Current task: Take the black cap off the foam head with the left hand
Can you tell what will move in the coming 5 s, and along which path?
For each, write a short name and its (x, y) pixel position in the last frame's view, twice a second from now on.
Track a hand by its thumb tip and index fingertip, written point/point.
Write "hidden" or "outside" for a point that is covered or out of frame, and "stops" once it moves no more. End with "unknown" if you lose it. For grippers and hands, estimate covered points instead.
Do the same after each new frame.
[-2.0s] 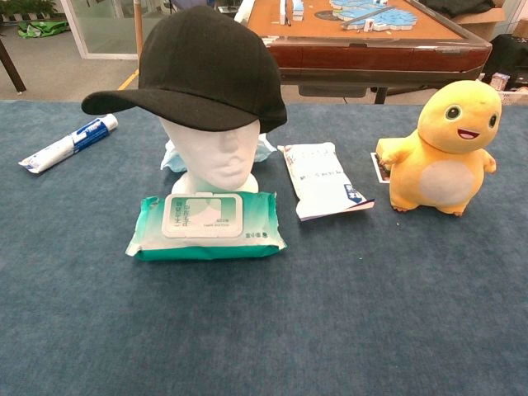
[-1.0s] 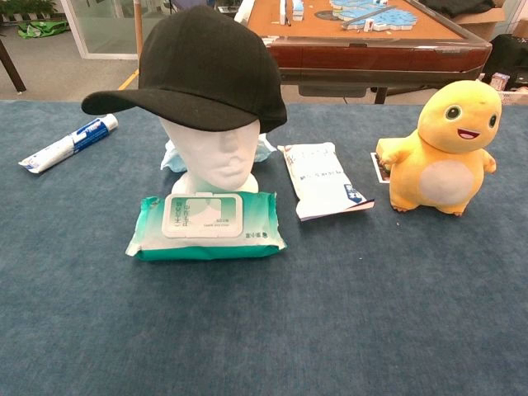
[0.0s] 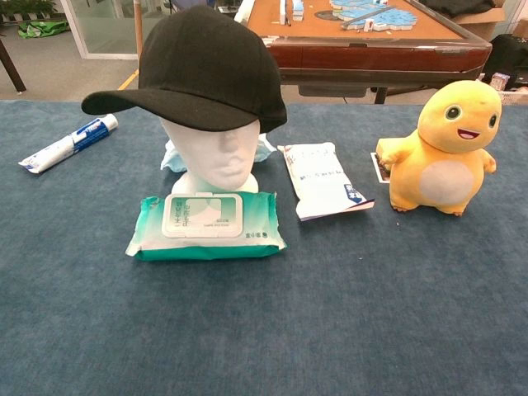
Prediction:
left five-fingered robot hand: outside outside (0, 132)/(34, 14) (25, 148)/(75, 38) (75, 144)/(118, 45) (107, 129)/(139, 41) (125, 132)/(162, 32) (152, 137)/(187, 44) (170, 134)/(198, 56) (181, 135)/(201, 67) (190, 132)/(200, 78)

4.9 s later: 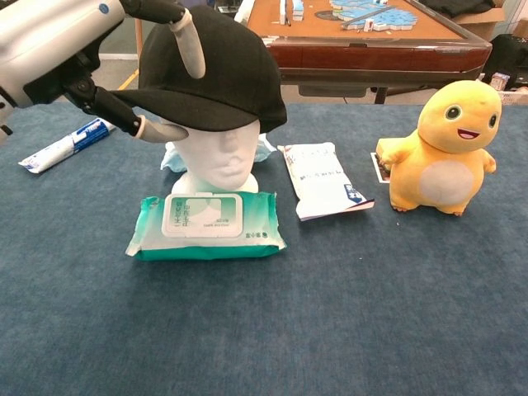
black baseball cap: (198, 73) (197, 72) (194, 70) (190, 67) (186, 60) (181, 53) (182, 49) (186, 49) (188, 49) (186, 51) (180, 50)
left five-fingered robot hand: (186, 134)/(198, 75) (197, 126)/(203, 87) (187, 115)/(189, 89) (180, 103)/(178, 84) (179, 77)/(171, 61) (177, 48)/(166, 33) (185, 25)/(172, 7) (194, 12)/(181, 1) (204, 2)/(190, 0) (207, 0)/(192, 0) (202, 0)/(188, 0)

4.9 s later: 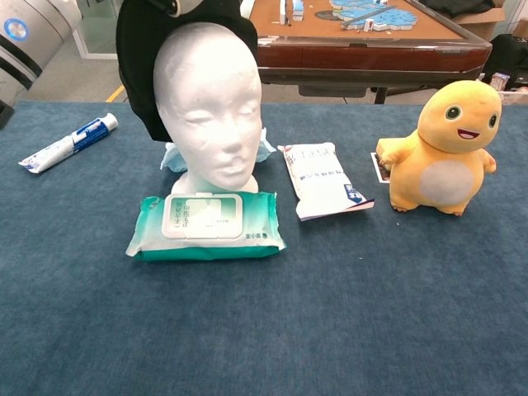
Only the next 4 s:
black baseball cap: (183, 51) (169, 47) (136, 44) (84, 48) (42, 74) (14, 114) (14, 174) (26, 212) (40, 218)
left five-fingered robot hand: (207, 0)/(192, 0) (184, 0)/(170, 0) (141, 0)/(129, 0) (84, 0)/(73, 0) (35, 21)/(28, 13) (2, 62)/(4, 43) (16, 134)/(35, 82) (14, 191)/(37, 104) (0, 215)/(7, 134)

